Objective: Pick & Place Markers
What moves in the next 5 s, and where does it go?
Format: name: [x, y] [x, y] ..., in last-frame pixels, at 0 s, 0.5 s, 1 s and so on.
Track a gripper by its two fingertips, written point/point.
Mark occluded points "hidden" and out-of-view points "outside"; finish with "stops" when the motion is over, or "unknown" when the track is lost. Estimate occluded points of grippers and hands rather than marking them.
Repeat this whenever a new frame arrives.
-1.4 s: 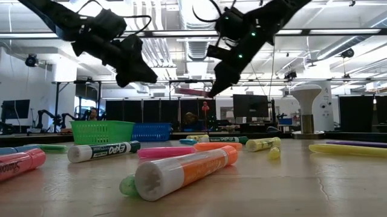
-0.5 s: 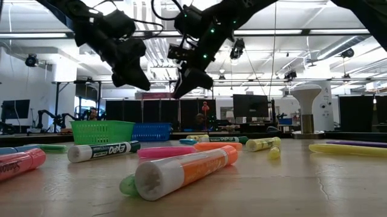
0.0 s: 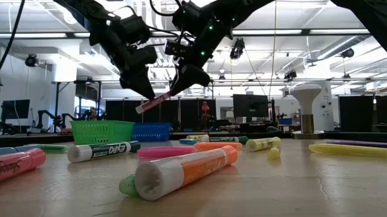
pink dry-erase marker: [154, 102] [151, 99] [148, 96] [145, 91] [145, 96] [150, 108] [151, 118] [151, 125] hidden hidden hidden
robot's left gripper: [152, 99]/[153, 97] [155, 96]/[155, 94] [153, 97]/[153, 96] [148, 90]/[149, 90] [147, 97]/[148, 98] [153, 108]/[153, 109] [153, 124]/[153, 125] [151, 126]/[151, 127] [153, 125]/[153, 127] [150, 121]/[149, 123] [170, 90]/[170, 90]
robot's right gripper: [171, 93]/[171, 92] [166, 89]/[166, 88] [163, 86]/[163, 85] [187, 74]/[186, 72] [213, 81]/[213, 81] [229, 76]/[229, 76] [231, 79]/[231, 79] stops

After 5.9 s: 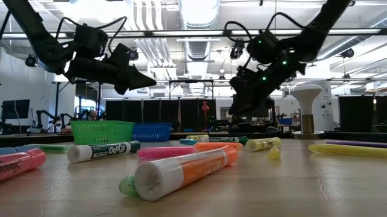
slim pink highlighter: hidden hidden hidden [200, 96] [189, 53] [190, 39] [189, 41] [187, 46] [193, 137] [199, 143] [199, 143]
robot's left gripper: [155, 83]/[155, 83] [155, 86]/[155, 86] [154, 89]/[154, 89] [162, 73]/[162, 73] [173, 47]/[174, 41] [187, 36]/[187, 29] [195, 35]/[195, 29] [195, 46]/[196, 43] [188, 50]/[188, 49] [175, 66]/[175, 66] [174, 79]/[175, 75]
robot's right gripper: [228, 114]/[233, 115] [235, 141]/[241, 141] [236, 139]/[237, 139] [200, 97]/[201, 98] [191, 50]/[191, 51] [191, 45]/[191, 46] [190, 44]/[190, 45] [190, 44]/[189, 45] [189, 55]/[189, 56] [207, 112]/[208, 113] [206, 126]/[206, 127]

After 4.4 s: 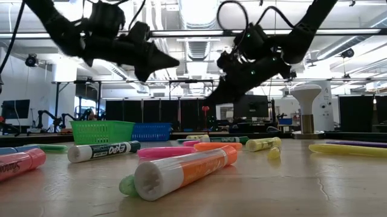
slim blue highlighter: [193, 142] [193, 142] [188, 134] [181, 124] [171, 110] [164, 97] [159, 97] [154, 99] hidden hidden hidden
robot's left gripper: [178, 64]/[178, 64] [174, 78]/[175, 75] [172, 84]/[173, 81] [167, 99]/[168, 96] [167, 93]/[167, 89] [158, 100]/[159, 96] [157, 99]/[157, 97] [123, 108]/[124, 108] [102, 124]/[106, 124] [128, 100]/[131, 98] [152, 80]/[152, 80]
robot's right gripper: [203, 104]/[204, 106] [209, 123]/[209, 124] [196, 141]/[198, 142] [193, 135]/[193, 135] [176, 103]/[177, 103] [172, 97]/[172, 97] [171, 96]/[171, 97] [186, 109]/[186, 109] [191, 114]/[191, 114] [204, 94]/[206, 95] [234, 116]/[235, 116]

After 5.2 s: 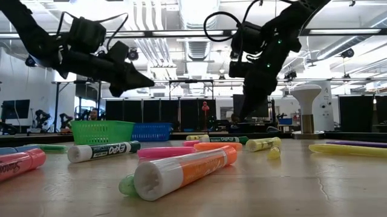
thick yellow highlighter: [263, 144] [263, 144] [258, 144] [252, 144] [247, 143] [229, 127] [204, 116] [197, 142] [201, 142] stops
slim orange highlighter: [218, 146] [218, 146] [216, 146] [215, 146] [218, 146] [217, 146] [216, 145] [219, 143] [227, 147] stops
robot's left gripper: [154, 85]/[154, 85] [156, 92]/[156, 92] [156, 94]/[156, 94] [160, 97]/[161, 96] [177, 92]/[177, 87] [177, 103]/[179, 96] [181, 96]/[183, 88] [180, 95]/[182, 88] [176, 106]/[177, 102] [173, 94]/[173, 94] [175, 101]/[176, 98]
robot's right gripper: [240, 119]/[240, 119] [255, 130]/[249, 130] [273, 135]/[265, 135] [271, 142]/[263, 141] [270, 146]/[265, 146] [246, 131]/[244, 130] [216, 93]/[214, 90] [203, 74]/[202, 73] [223, 109]/[222, 108] [225, 122]/[225, 122] [226, 124]/[226, 124]

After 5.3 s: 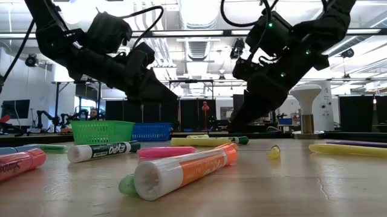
thick yellow highlighter: [201, 142] [201, 142] [201, 142] [202, 142] [178, 124] [156, 114] [147, 110] [124, 100] [105, 114] hidden hidden
robot's left gripper: [175, 102]/[176, 98] [173, 106]/[174, 103] [172, 108]/[173, 105] [169, 113]/[170, 110] [168, 118]/[168, 115] [163, 123]/[162, 120] [150, 115]/[150, 116] [124, 101]/[124, 103] [100, 115]/[100, 117] [97, 119]/[95, 124] [105, 99]/[105, 103]
robot's right gripper: [229, 129]/[230, 129] [227, 127]/[228, 127] [221, 146]/[223, 144] [219, 147]/[220, 146] [198, 126]/[198, 124] [175, 115]/[175, 113] [188, 113]/[188, 110] [231, 121]/[231, 120] [240, 114]/[240, 114] [238, 107]/[238, 107] [236, 103]/[236, 103]

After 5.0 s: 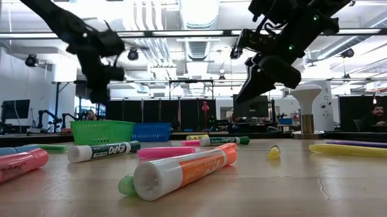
green Expo marker: [225, 141] [225, 141] [225, 141] [225, 141] [225, 141] [224, 141] [222, 141] [221, 131] [206, 110] [185, 99] [177, 105]
robot's left gripper: [105, 99]/[105, 103] [140, 78]/[140, 78] [133, 77]/[133, 77] [134, 79]/[134, 79] [133, 83]/[133, 83] [133, 86]/[133, 86] [133, 94]/[134, 93] [150, 89]/[150, 86] [163, 98]/[163, 93] [176, 94]/[177, 88] [176, 99]/[177, 95]
robot's right gripper: [236, 103]/[236, 103] [232, 93]/[232, 93] [231, 100]/[232, 101] [236, 107]/[236, 107] [238, 122]/[237, 120] [244, 142]/[242, 140] [244, 144]/[243, 143] [248, 137]/[247, 136] [228, 107]/[227, 105] [206, 91]/[205, 88] [196, 90]/[195, 87]

